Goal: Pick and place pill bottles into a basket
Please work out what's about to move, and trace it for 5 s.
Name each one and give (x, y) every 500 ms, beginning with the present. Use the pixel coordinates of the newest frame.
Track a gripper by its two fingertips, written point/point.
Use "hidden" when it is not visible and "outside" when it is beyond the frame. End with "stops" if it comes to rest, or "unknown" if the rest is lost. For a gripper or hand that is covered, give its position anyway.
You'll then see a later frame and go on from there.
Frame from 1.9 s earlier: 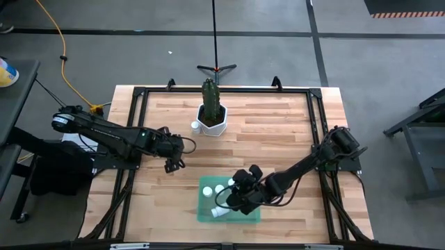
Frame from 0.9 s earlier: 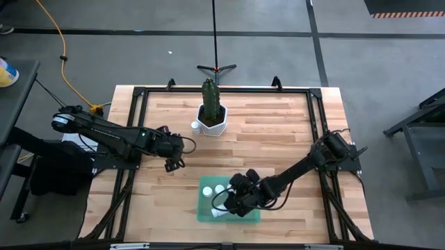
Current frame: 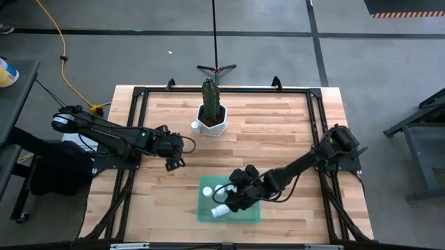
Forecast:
robot's left gripper: (174, 140)/(180, 155) (180, 130)/(187, 144) (187, 131)/(194, 144) (186, 125)/(193, 136) (188, 120)/(194, 131) (189, 120)/(194, 132) (193, 122)/(197, 134) (193, 120)/(198, 133) (195, 121)/(199, 132) (195, 123)/(198, 130) (196, 121)/(199, 128)
robot's right gripper: (226, 191)/(232, 182) (222, 174)/(227, 164) (232, 155)/(236, 143) (237, 159)/(240, 145) (237, 163)/(239, 150) stops

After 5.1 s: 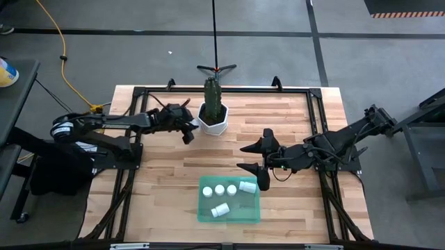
white pill bottle: (195, 124) (185, 129) (188, 145) (193, 162) (211, 180) (223, 190) (229, 191) (233, 189) (234, 187) stops
robot's left gripper: (195, 120)/(198, 127) (183, 123)/(186, 129) (181, 134)/(179, 139) (193, 154)/(190, 160) (209, 176)/(207, 184) (225, 186)/(223, 196) (231, 184)/(229, 193) (235, 182)/(233, 191) stops
robot's right gripper: (237, 164)/(240, 151) (236, 159)/(240, 146) (234, 150)/(238, 138) (234, 146)/(239, 134) (235, 146)/(240, 134) (242, 148)/(246, 135) (281, 136)/(287, 123) (284, 134)/(292, 125) (263, 137)/(266, 130) (278, 126)/(277, 119) (294, 127)/(292, 119)

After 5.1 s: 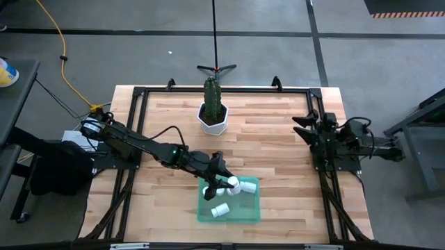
white pill bottle: (234, 185) (235, 184) (235, 184) (233, 183) (235, 186) (240, 198) (242, 203) (245, 202) (247, 200) (246, 198) (245, 197)
robot's left gripper: (234, 178)/(233, 187) (235, 178)/(234, 187) (235, 177)/(234, 186) (234, 177)/(233, 186) (234, 179)/(233, 188) (242, 193)/(238, 203) (244, 199)/(240, 208) (248, 198)/(244, 208) (249, 195)/(245, 206) (256, 190)/(252, 204) (257, 161)/(253, 176)
robot's right gripper: (293, 128)/(291, 119) (287, 129)/(289, 121) (286, 148)/(284, 137) (281, 145)/(282, 135) (281, 146)/(281, 137) stops

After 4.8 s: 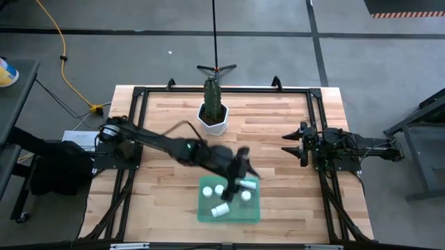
robot's left gripper: (260, 178)/(256, 193) (248, 148)/(243, 163) (234, 136)/(229, 150) (202, 127)/(198, 141) (189, 132)/(185, 145) (179, 131)/(178, 142) (170, 134)/(166, 146) (174, 145)/(169, 156) (177, 157)/(172, 167) (177, 153)/(173, 164) (177, 153)/(173, 164)

